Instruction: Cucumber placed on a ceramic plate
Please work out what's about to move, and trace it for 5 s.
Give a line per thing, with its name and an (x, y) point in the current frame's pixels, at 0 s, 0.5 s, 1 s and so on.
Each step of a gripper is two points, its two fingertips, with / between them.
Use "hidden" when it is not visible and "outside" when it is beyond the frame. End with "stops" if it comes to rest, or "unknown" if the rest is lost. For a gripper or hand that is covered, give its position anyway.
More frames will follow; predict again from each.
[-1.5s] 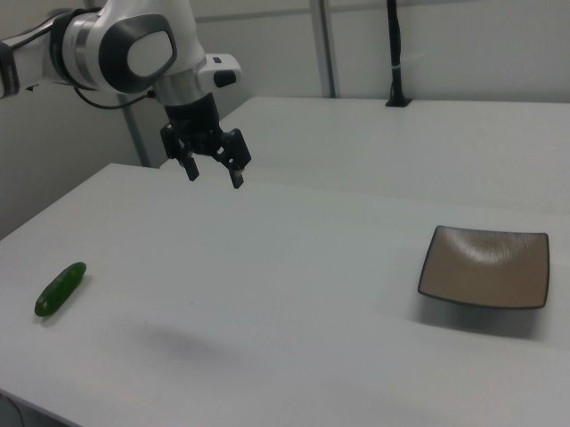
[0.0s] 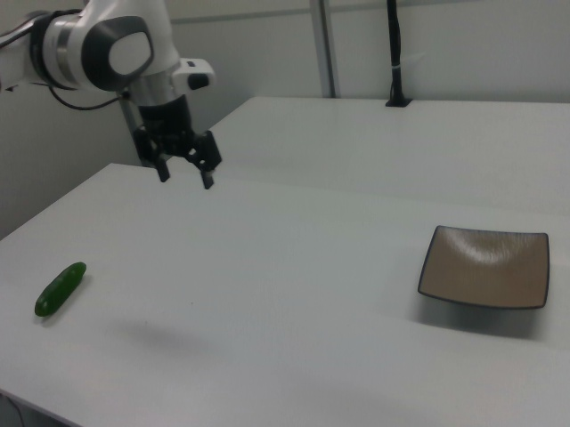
green cucumber: (61, 289) (61, 289) (61, 289) (61, 289) (61, 289) (63, 286) (69, 278) (75, 270) (92, 212) (153, 196) (233, 199)
gripper: (207, 187)/(167, 180) (121, 188)/(85, 181) (71, 222)/(38, 215) (59, 263)/(29, 256) (77, 290)/(50, 283) (78, 293)/(53, 288) (74, 295)/(61, 292) (84, 277)/(71, 273) (102, 215)/(88, 210) (151, 191)/(132, 187) (207, 198)/(186, 195)

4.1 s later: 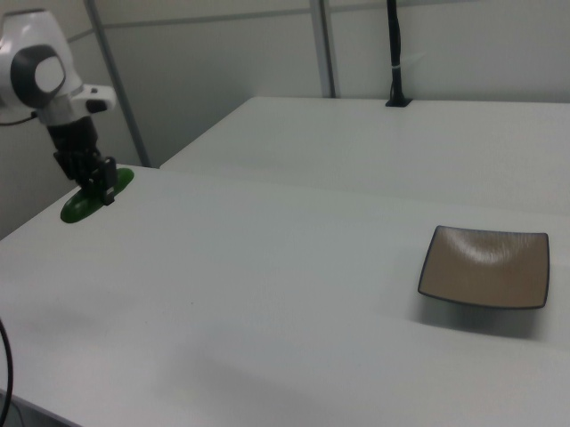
green cucumber: (97, 195) (177, 197) (257, 200) (337, 202) (426, 221) (468, 243) (476, 257) (480, 263) (481, 263) stops
gripper: (110, 203)/(95, 199) (168, 192)/(149, 188) (235, 200)/(213, 197) (356, 203)/(333, 204) (440, 221)/(417, 225) (486, 243)/(463, 246) (500, 252)/(470, 256) (508, 213)/(460, 221) (425, 174)/(372, 176) (260, 158)/(215, 148) (191, 175)/(152, 166)

